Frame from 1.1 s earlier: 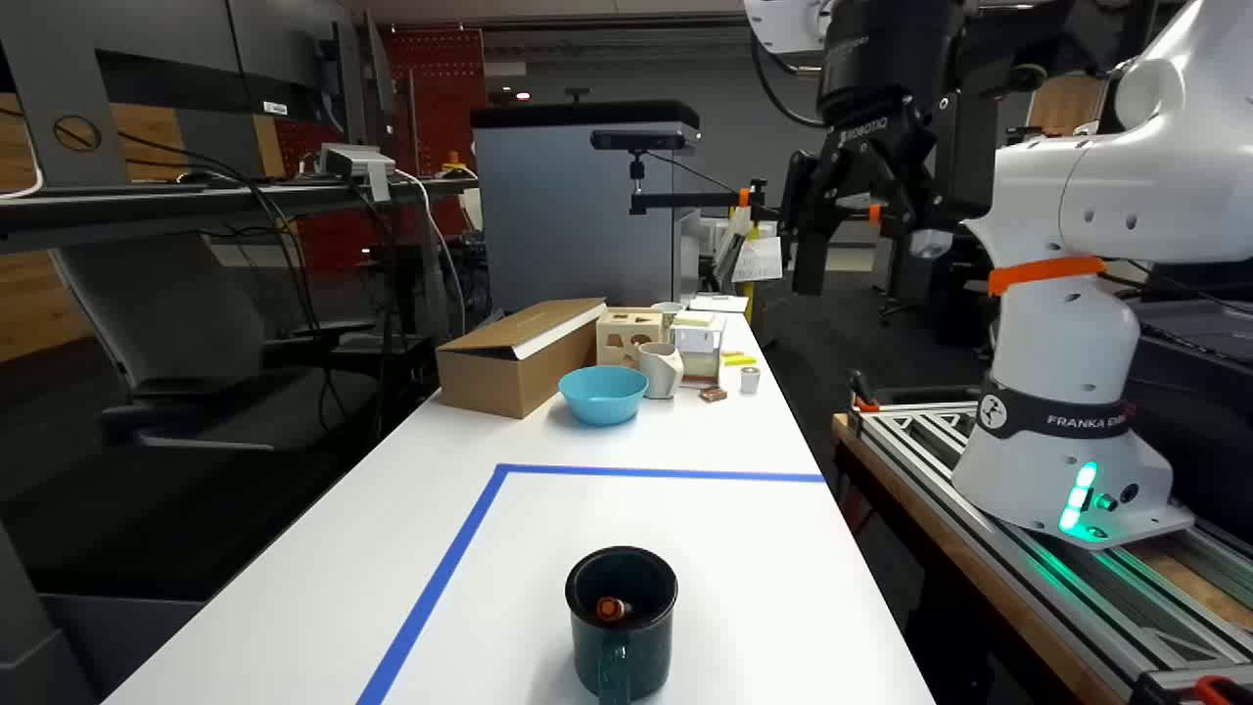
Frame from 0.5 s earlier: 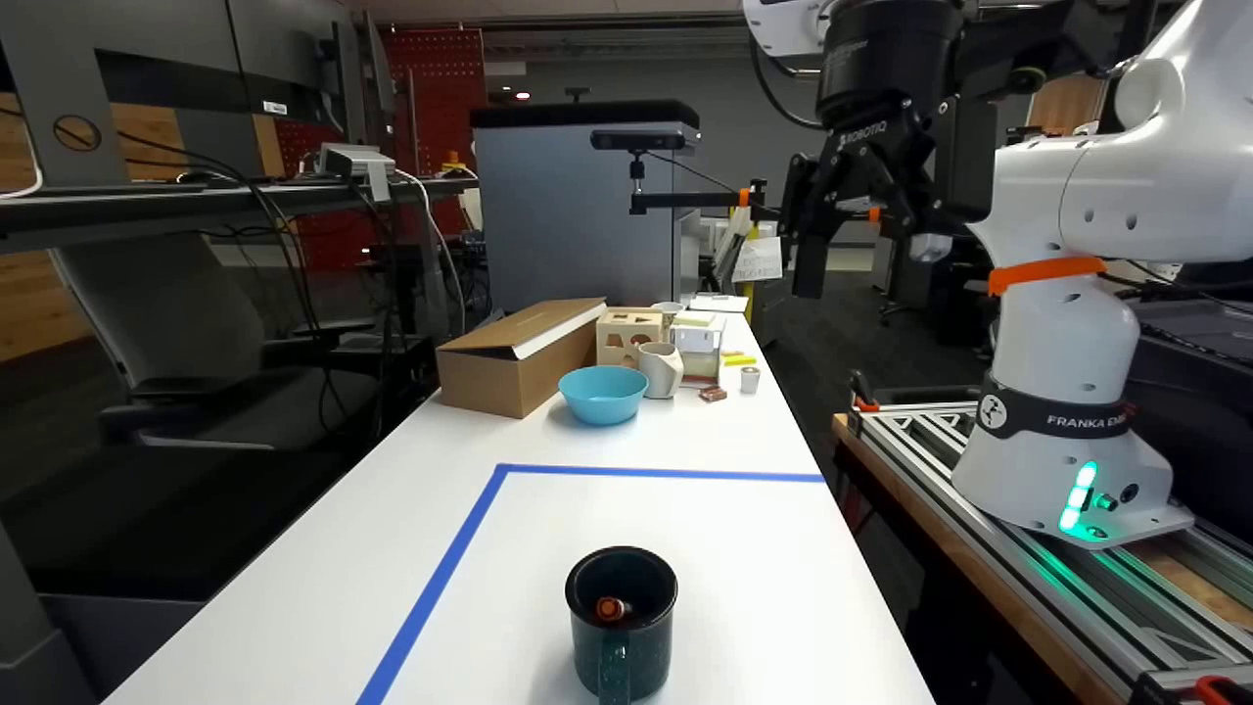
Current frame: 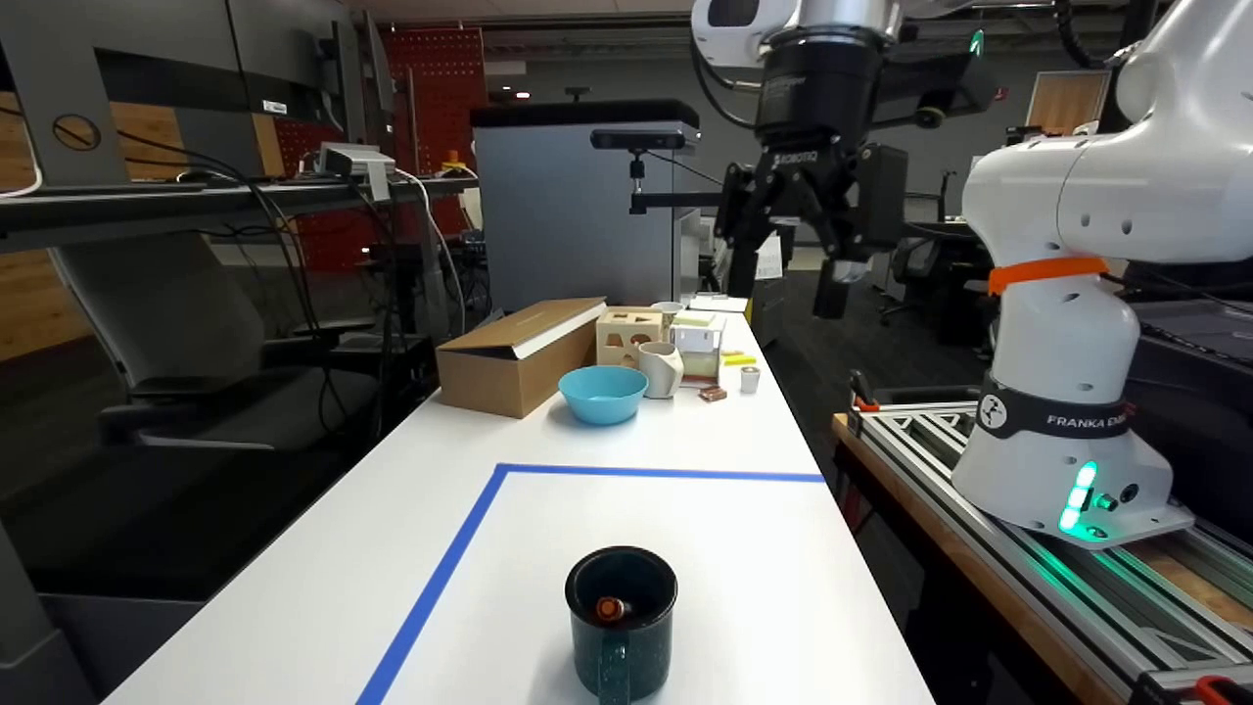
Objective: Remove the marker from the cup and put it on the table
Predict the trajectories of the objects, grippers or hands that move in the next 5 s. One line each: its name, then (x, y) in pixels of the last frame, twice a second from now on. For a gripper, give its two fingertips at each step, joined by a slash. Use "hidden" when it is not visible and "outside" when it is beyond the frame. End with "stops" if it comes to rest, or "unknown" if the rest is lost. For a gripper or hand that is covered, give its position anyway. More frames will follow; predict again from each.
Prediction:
red-capped marker: (621, 617) (621, 617) (621, 617) (621, 617) (621, 617) (621, 617) (621, 617) (621, 617) (621, 617) (619, 615) (595, 587)
gripper: (738, 300)/(820, 320) (622, 320)/(698, 340) (567, 402)/(652, 423) (553, 478)/(646, 493) (583, 543)/(637, 547) (601, 571)/(650, 574) (616, 582)/(640, 583) (612, 592)/(653, 594) (601, 599)/(641, 602) (611, 611)/(635, 612) (586, 584)/(606, 585)

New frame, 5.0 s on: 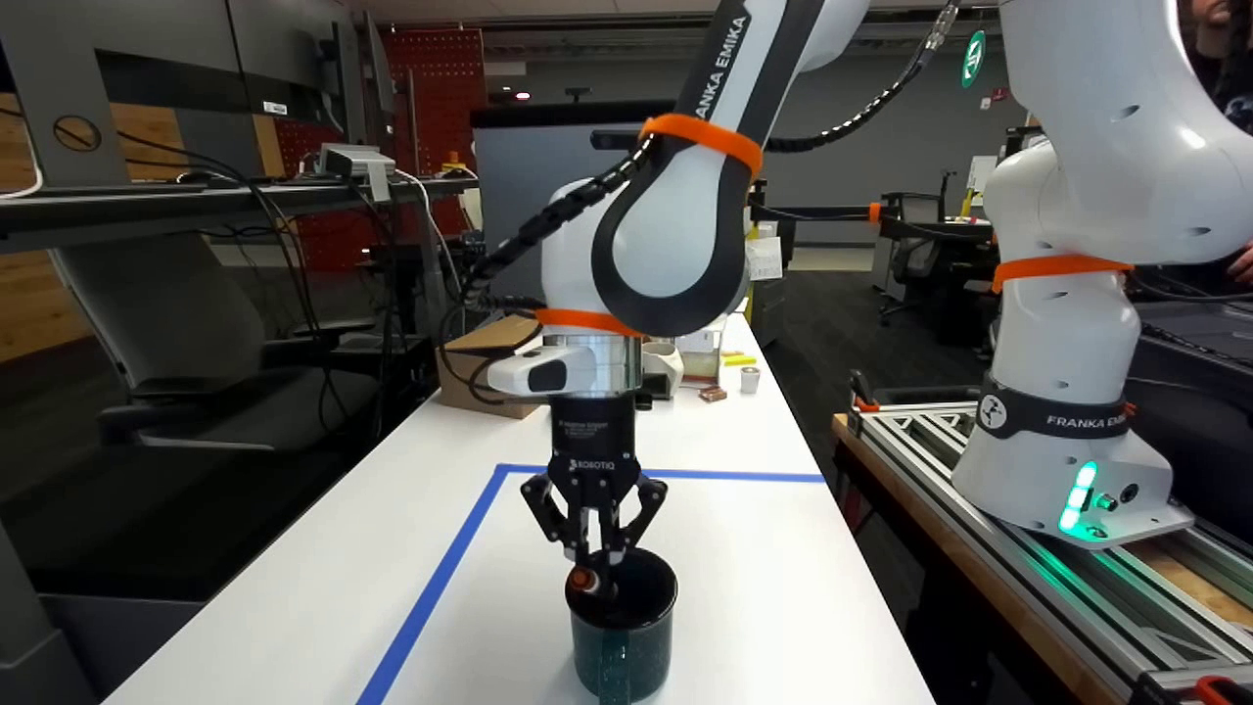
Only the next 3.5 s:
red-capped marker: (595, 587) (560, 475) (571, 476) (578, 491) (573, 517) (569, 543) stops
gripper: (586, 584)/(606, 585) (553, 480)/(572, 483) (565, 440)/(579, 444) (576, 496)/(589, 501) (573, 521)/(585, 526) (548, 511)/(594, 531) (527, 453)/(587, 481) (543, 403)/(600, 436)

